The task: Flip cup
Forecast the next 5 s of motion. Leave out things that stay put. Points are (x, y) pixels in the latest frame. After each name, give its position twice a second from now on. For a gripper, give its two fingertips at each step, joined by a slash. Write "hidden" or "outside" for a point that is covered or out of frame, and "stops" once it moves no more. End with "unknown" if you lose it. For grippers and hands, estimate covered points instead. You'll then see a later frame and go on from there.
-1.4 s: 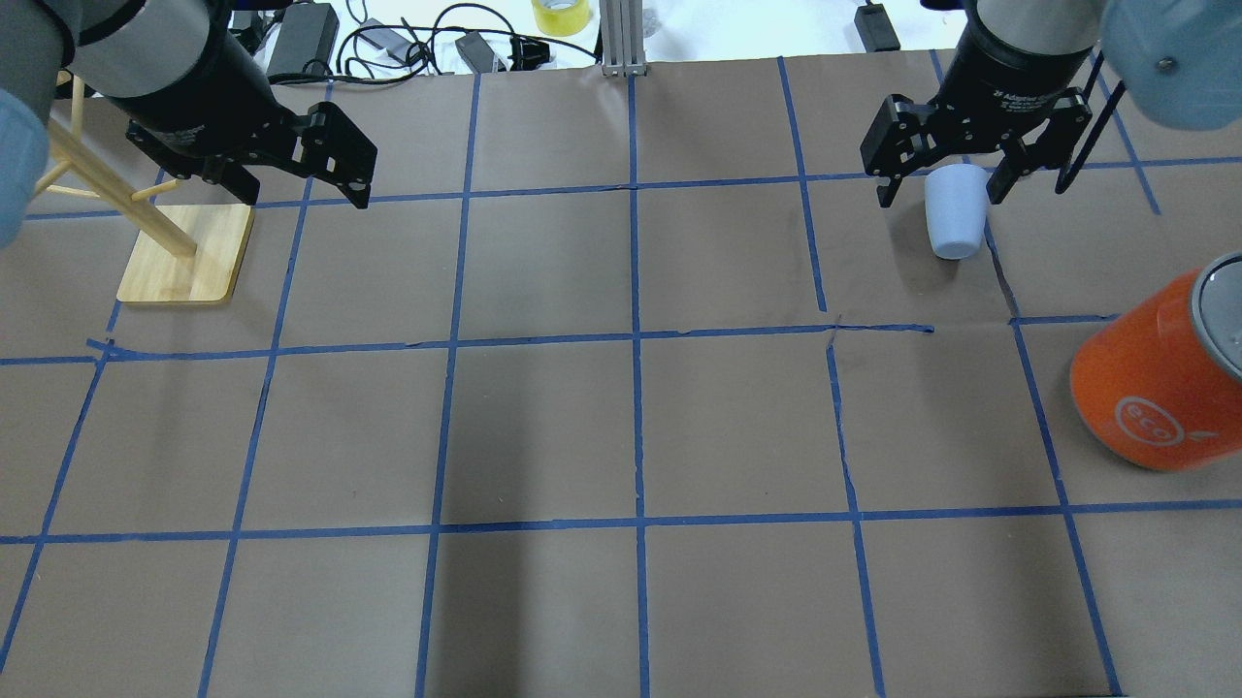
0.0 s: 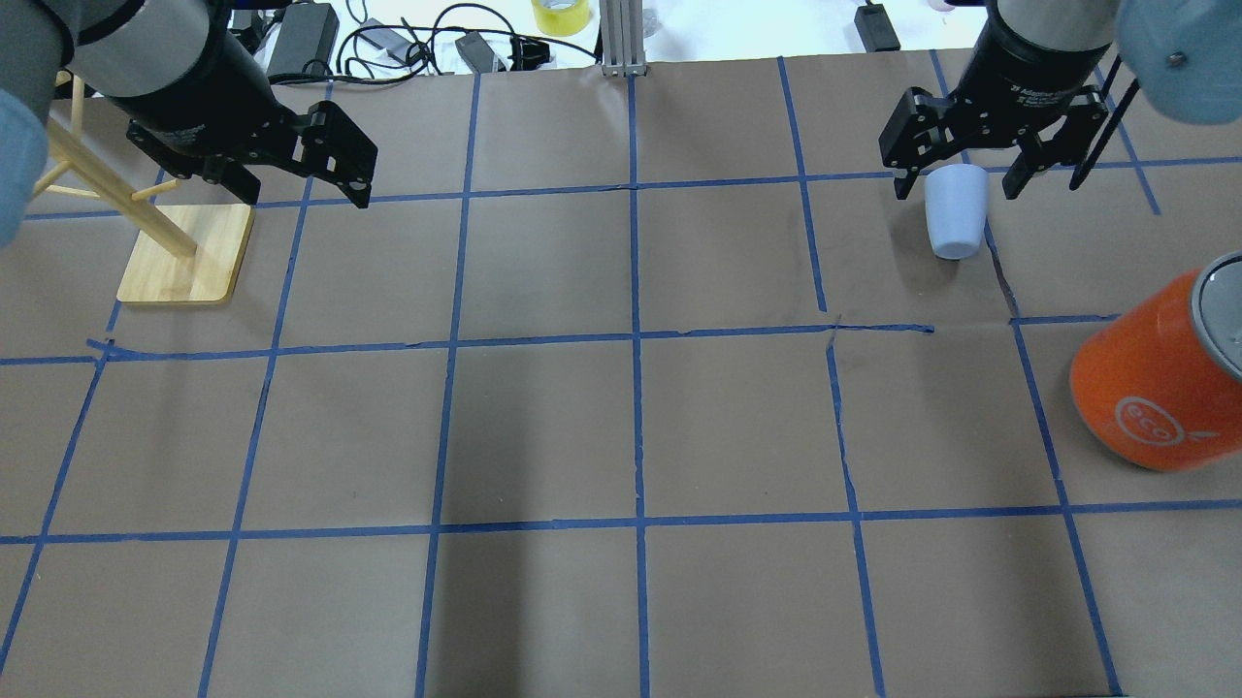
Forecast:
pale blue cup: (955, 209) (955, 209) (955, 209) (955, 209) (955, 209) (955, 209) (967, 204) (916, 183) (787, 180) (654, 222) (576, 259)
robot's right gripper: (905, 192)/(1005, 191) (910, 183)/(1002, 184) (927, 180)/(1008, 187) (922, 200)/(995, 207) (925, 217)/(996, 222) (925, 216)/(993, 221) (936, 206)/(993, 210) (885, 181)/(941, 171) (729, 202)/(773, 170) (634, 247)/(658, 200) (577, 284)/(592, 234)

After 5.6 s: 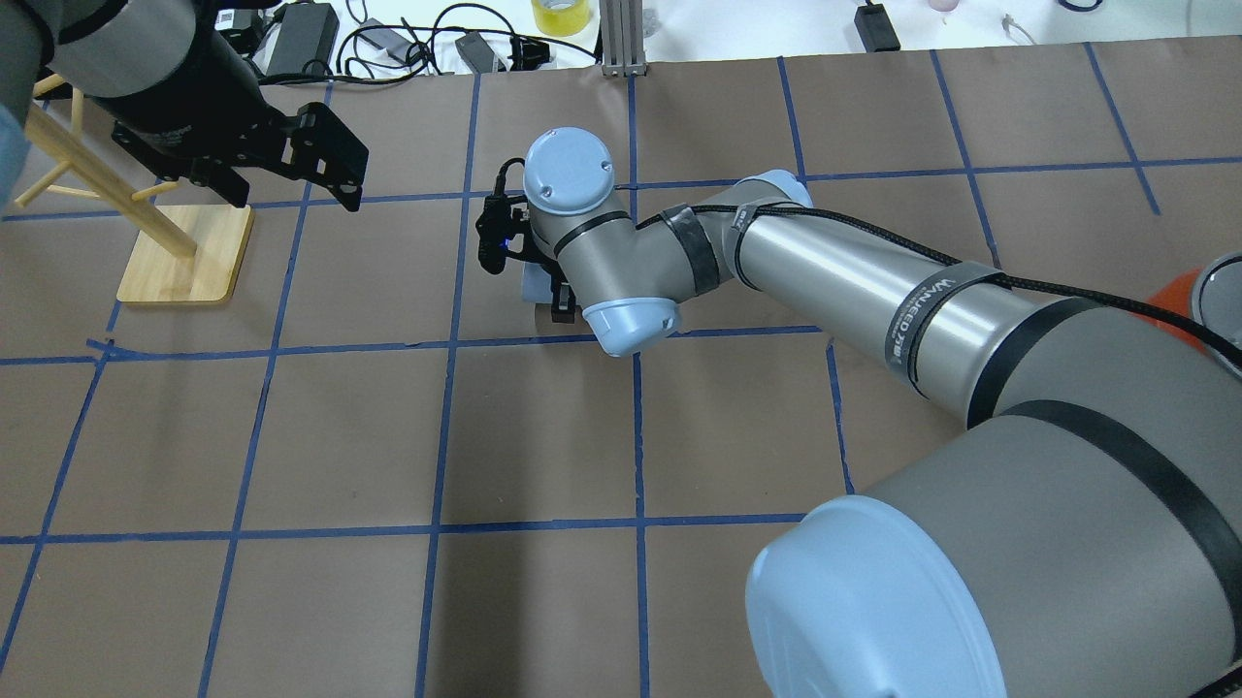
robot's left gripper: (250, 197)/(353, 199) (249, 208)/(351, 209) (245, 214)/(348, 215) (216, 237)/(316, 229) (338, 221)/(413, 195) (439, 239)/(493, 213) (491, 263)/(533, 233) (506, 286)/(545, 258) (532, 287)/(563, 255) (561, 282)/(581, 250) (576, 261)/(577, 258)
robot's right gripper: (565, 306)/(570, 255) (567, 310)/(571, 252) (570, 292)/(578, 227) (643, 237)/(685, 179) (752, 214)/(829, 195) (834, 229)/(927, 223) (849, 250)/(949, 244) (874, 232)/(981, 224) (932, 225)/(1046, 205) (908, 226)/(1018, 211) (903, 227)/(1012, 213)

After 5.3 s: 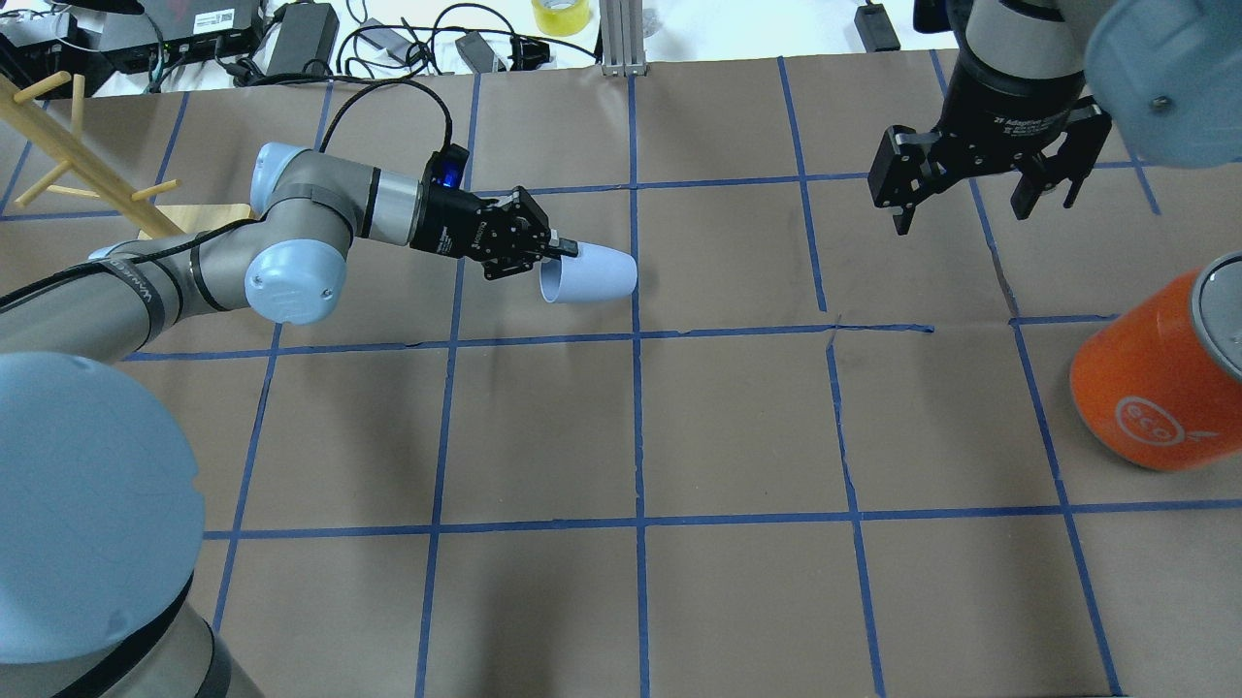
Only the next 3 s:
pale blue cup: (588, 273) (531, 250) (404, 240) (337, 231) (340, 227) stops
robot's left gripper: (575, 252)/(576, 250) (536, 223)/(537, 220) (407, 231)/(410, 230) (348, 218)/(352, 218) (360, 222)/(365, 222) (341, 213)/(373, 214) (329, 203)/(370, 205)

